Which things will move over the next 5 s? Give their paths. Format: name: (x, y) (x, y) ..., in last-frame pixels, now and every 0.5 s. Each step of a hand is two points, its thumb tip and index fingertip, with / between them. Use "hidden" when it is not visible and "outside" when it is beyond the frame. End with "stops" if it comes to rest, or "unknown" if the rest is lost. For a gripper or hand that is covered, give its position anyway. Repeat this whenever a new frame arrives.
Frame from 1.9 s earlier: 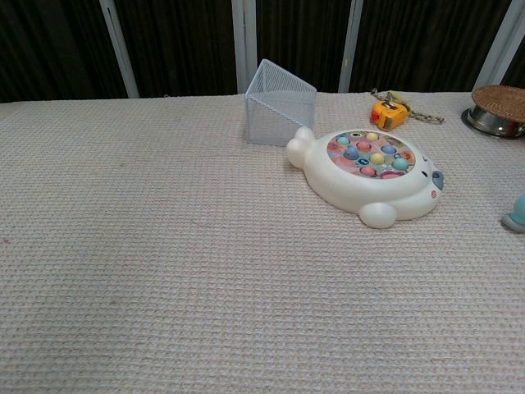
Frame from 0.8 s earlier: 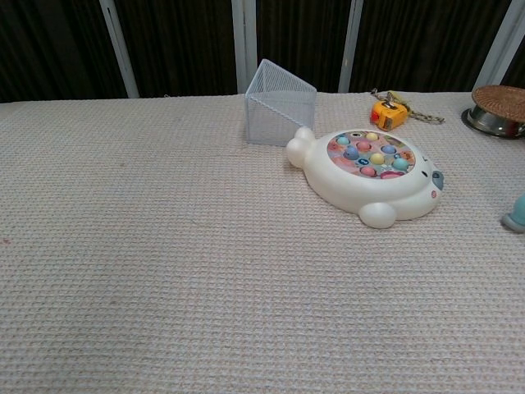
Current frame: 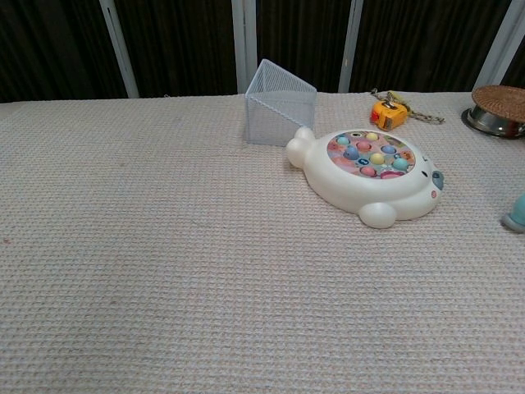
light blue toy hammer: (518, 216) (518, 216) (518, 216) (518, 219) (517, 215) (515, 194) (489, 151) (454, 138) (441, 134) (434, 140) (429, 129)
right robot hand: outside outside outside outside outside outside (487, 146)/(485, 157) (451, 140)/(452, 151) (436, 137)/(440, 147) (429, 143)/(435, 152) (424, 133)/(430, 142)

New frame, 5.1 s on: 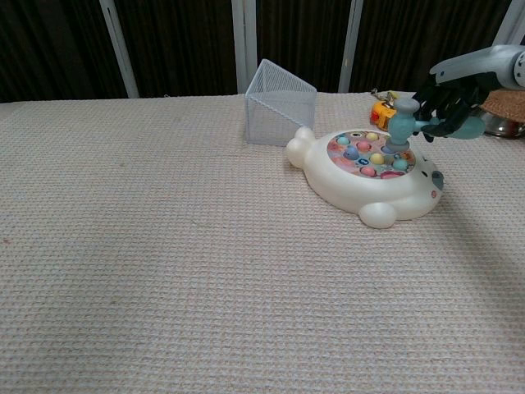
light blue toy hammer: (428, 126) (421, 133) (439, 127) (479, 150) (497, 174) (500, 182) (501, 187) stops
right robot hand: (423, 130)/(429, 140) (415, 137)/(422, 146) (433, 131)/(441, 141) (482, 156)/(488, 166) (505, 183)/(510, 192) (508, 192)/(513, 201) (509, 197)/(514, 207) (512, 201)/(517, 208) (515, 204)/(516, 202) (514, 203)/(507, 187) (516, 202)/(505, 183)

